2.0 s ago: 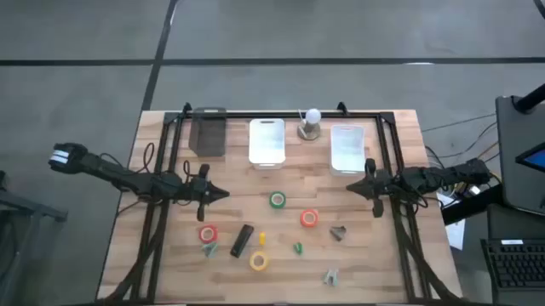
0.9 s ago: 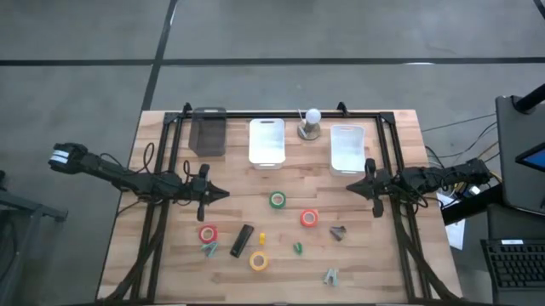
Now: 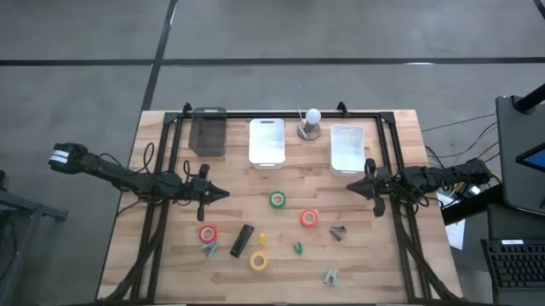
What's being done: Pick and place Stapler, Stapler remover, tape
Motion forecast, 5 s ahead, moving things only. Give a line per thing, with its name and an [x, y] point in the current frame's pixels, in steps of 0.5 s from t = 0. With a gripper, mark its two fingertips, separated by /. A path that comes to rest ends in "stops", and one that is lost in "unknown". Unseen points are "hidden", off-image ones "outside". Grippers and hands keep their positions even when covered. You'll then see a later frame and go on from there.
gray staple remover: [338, 232] [338, 232] [338, 232] [338, 232] [338, 232] [338, 232] [337, 229] [335, 225] [339, 202] [346, 165] [351, 143]
robot's right gripper: [346, 188]/[346, 188] [345, 199]/[345, 199] [340, 217]/[339, 210] [343, 226]/[344, 218] [342, 228]/[344, 222] [341, 229]/[343, 224] [342, 226]/[342, 225] [340, 223]/[340, 223] [335, 196]/[335, 196] [351, 153]/[351, 153] [355, 143]/[355, 143]

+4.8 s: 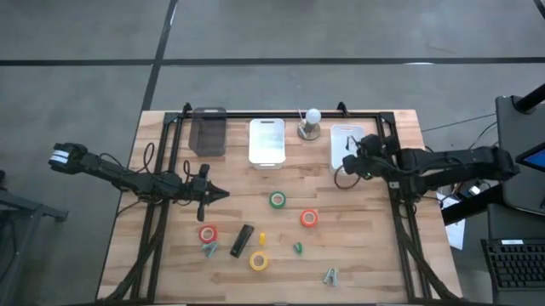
robot's right gripper: [357, 144]/[357, 144] [353, 141]/[353, 141] [352, 142]/[352, 142] [350, 143]/[350, 142] [347, 143]/[352, 140] [338, 148]/[345, 141] [324, 177]/[327, 167] [332, 234]/[328, 225] [324, 258]/[320, 250] [327, 277]/[323, 271] [326, 282]/[322, 276]

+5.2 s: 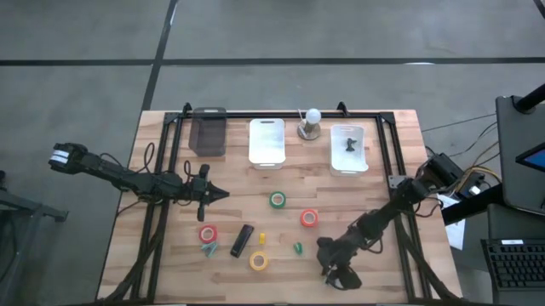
light blue staple remover: [331, 276] [331, 276] [331, 276] [331, 276] hidden hidden hidden hidden [328, 282] [322, 278] [325, 241]
robot's right gripper: [326, 283]/[323, 277] [326, 283]/[323, 278] [326, 283]/[324, 279] [326, 283]/[324, 279] [327, 284]/[325, 280] [328, 284]/[325, 281] [326, 282]/[325, 280] [327, 282]/[325, 280] [324, 287]/[322, 284] [322, 283]/[322, 283] [310, 251]/[310, 251]

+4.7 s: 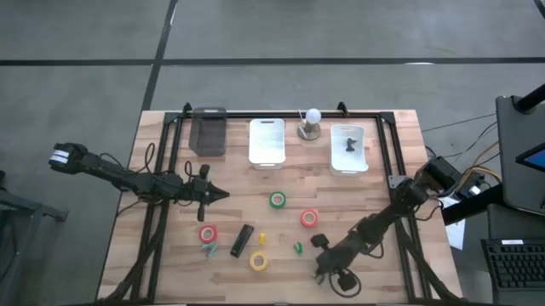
light blue staple remover: [319, 276] [329, 217] [338, 158] hidden hidden hidden hidden hidden hidden [342, 146] [342, 146]
robot's right gripper: [317, 276]/[317, 276] [312, 217]/[312, 217] [341, 154]/[341, 154] [353, 142]/[353, 142] [349, 147]/[349, 147] [346, 149]/[346, 149] [345, 146]/[348, 143] [338, 144]/[343, 139] [308, 170]/[311, 162] [302, 196]/[302, 189] [300, 207]/[301, 199]

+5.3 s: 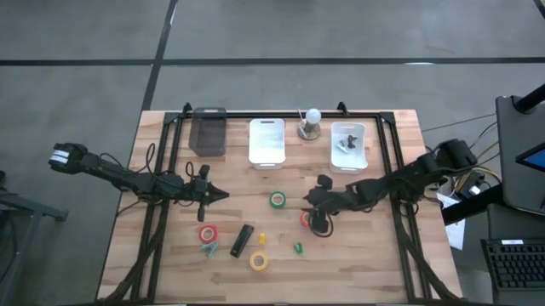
red tape roll: [309, 218] [309, 218] [309, 218] [309, 219] [309, 219] [301, 214] [289, 191] [275, 157] [270, 141] [271, 137] [272, 136]
robot's right gripper: [302, 210]/[303, 200] [307, 214]/[308, 205] [308, 216]/[309, 208] [308, 215]/[309, 210] [308, 214]/[308, 211] [304, 213]/[305, 210] [285, 188]/[285, 185] [270, 147]/[271, 145] [269, 136]/[271, 134] stops

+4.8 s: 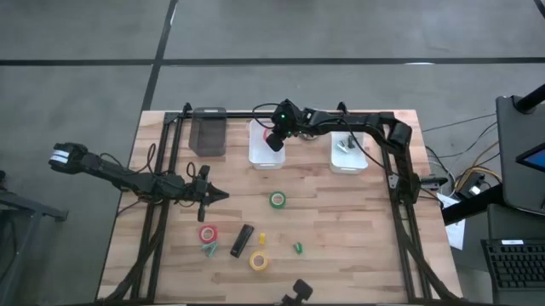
green tape roll: [278, 200] [278, 200] [278, 200] [278, 200] [278, 200] hidden [278, 200] [278, 200] [279, 200] [272, 194] [267, 162]
robot's right gripper: [272, 132]/[273, 130] [271, 134]/[275, 130] [267, 135]/[272, 128] [264, 157]/[267, 149] [271, 202]/[271, 193] [276, 211]/[276, 203] [278, 211]/[277, 203] [279, 211]/[278, 204] [280, 211]/[280, 207] [272, 206]/[271, 204] [262, 170]/[262, 167]

